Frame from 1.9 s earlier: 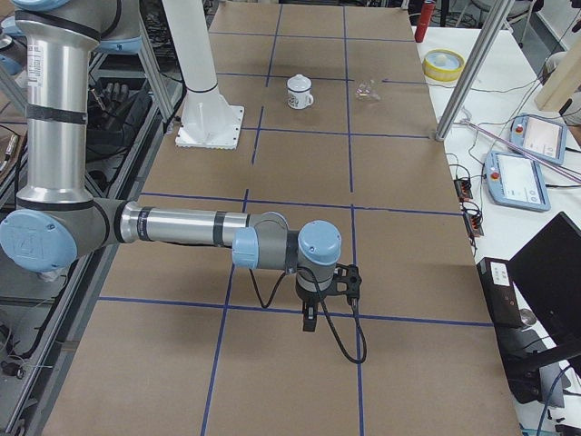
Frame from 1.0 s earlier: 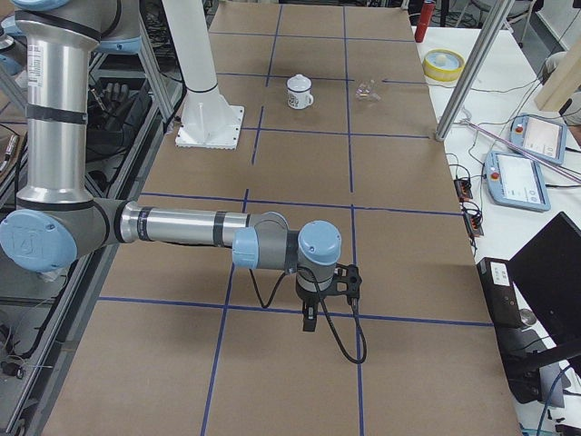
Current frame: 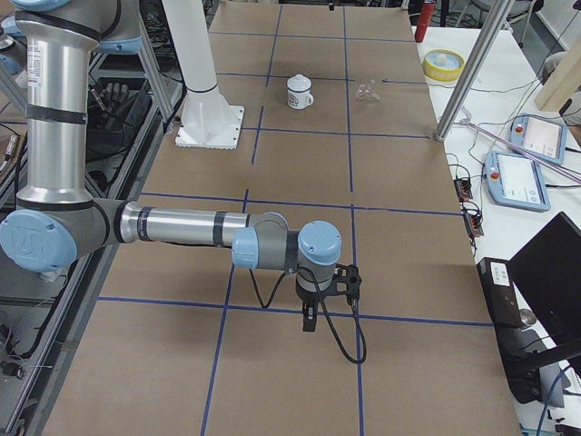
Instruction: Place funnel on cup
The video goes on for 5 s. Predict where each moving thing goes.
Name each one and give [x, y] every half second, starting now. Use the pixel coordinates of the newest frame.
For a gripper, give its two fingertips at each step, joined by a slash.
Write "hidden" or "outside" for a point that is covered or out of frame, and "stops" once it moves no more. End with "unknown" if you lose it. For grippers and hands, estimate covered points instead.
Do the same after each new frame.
robot's left gripper: [333, 5]/[330, 14] [326, 25]/[322, 34] [320, 43]/[317, 52] [305, 61]/[305, 72] [302, 69]/[302, 80] [297, 74]/[298, 84] stops

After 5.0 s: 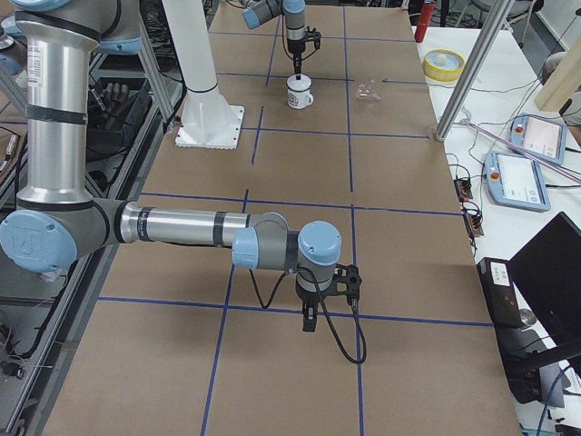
white cup lid: [299, 81] [306, 69] [312, 61] [315, 67] [316, 74] [315, 77] stops
robot's left gripper: [297, 78]/[297, 82] [302, 66]/[302, 70] [311, 55]/[310, 60] [314, 65]/[314, 69] [314, 72]/[314, 76] [312, 74]/[312, 78] [312, 75]/[312, 80] [309, 72]/[308, 82] [316, 70]/[319, 79] [335, 76]/[346, 79] [349, 86]/[363, 85]

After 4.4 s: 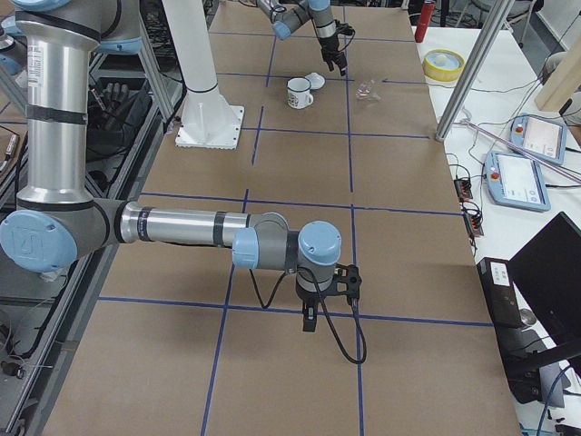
clear funnel: [367, 91] [367, 91] [367, 91] [367, 90] [367, 87] [362, 69] [351, 42] [325, 44] [307, 55] [300, 63] [296, 71]
robot's left gripper: [332, 75]/[342, 79] [348, 85]/[361, 85] [357, 87]/[371, 85] [363, 89]/[376, 87] [370, 89]/[375, 89] [377, 68]/[377, 68] [358, 40]/[358, 40] [333, 42]/[333, 43] [307, 65]/[307, 66] [301, 74]/[301, 75] [301, 80]/[302, 80]

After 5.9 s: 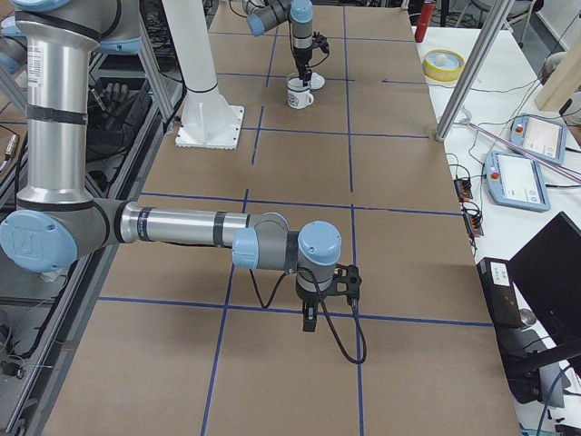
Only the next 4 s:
robot's left gripper: [300, 83]/[304, 89] [300, 74]/[306, 86] [321, 56]/[325, 66] [353, 19]/[352, 30] outside/[361, 4] outside outside outside/[321, 1] outside/[321, 1]

